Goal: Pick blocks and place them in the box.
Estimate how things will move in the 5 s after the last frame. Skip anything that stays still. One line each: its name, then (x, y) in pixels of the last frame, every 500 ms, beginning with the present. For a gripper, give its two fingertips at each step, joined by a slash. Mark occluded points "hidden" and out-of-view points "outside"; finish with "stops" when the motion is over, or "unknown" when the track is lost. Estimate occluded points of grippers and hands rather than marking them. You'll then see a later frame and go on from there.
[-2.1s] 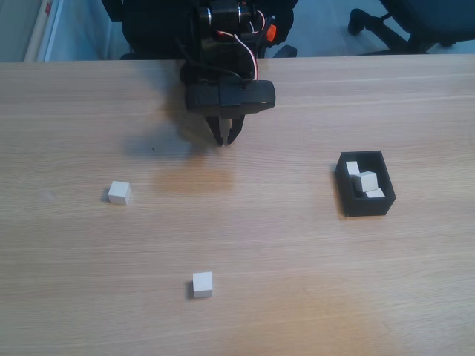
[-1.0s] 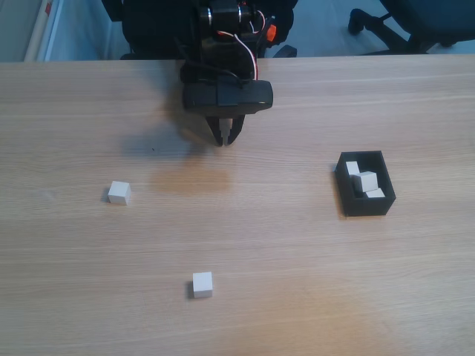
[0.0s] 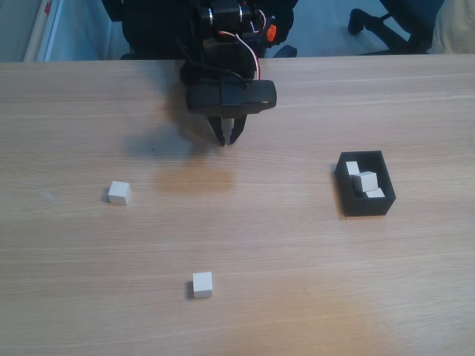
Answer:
white cube: (120, 193) (120, 193) (120, 193) (120, 193) (120, 193) (120, 193) (119, 193) (114, 193) (117, 191) (150, 179) (231, 157)
gripper: (223, 144)/(224, 144) (221, 144)/(221, 144) (215, 139)/(215, 139) (210, 115)/(219, 116) (172, 136)/(192, 141) (133, 163)/(154, 172) (114, 180)/(137, 189) (106, 188)/(128, 197) (105, 195)/(116, 199) (121, 188)/(130, 190) (227, 162)/(237, 162)

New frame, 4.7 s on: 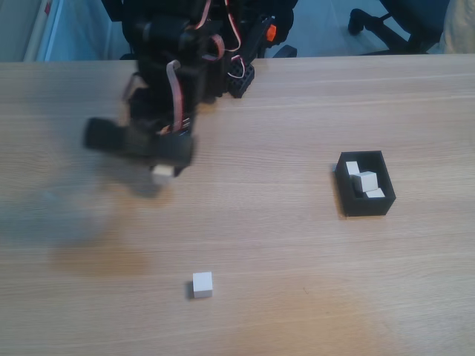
white cube: (163, 174) (276, 146) (353, 129) (365, 159) (367, 168) stops
gripper: (158, 177)/(167, 179) (269, 154)/(278, 152) (346, 137)/(355, 134) (378, 134)/(391, 128) (314, 133)/(318, 132) (238, 155)/(260, 156) (203, 203)/(231, 206) (196, 244)/(227, 248) (196, 272)/(228, 275) (186, 289)/(219, 293) (185, 292)/(202, 294)

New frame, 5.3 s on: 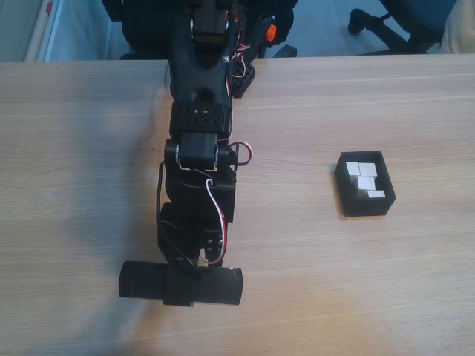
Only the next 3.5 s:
white cube: hidden hidden (356, 151) (374, 146) (368, 166) (367, 171) stops
gripper: (190, 294)/(201, 295) (226, 258)/(236, 259) (337, 167)/(347, 164) (372, 148)/(381, 144) (368, 155)/(382, 149) (298, 148)/(298, 148) (237, 149)/(237, 149) (221, 146)/(221, 146)

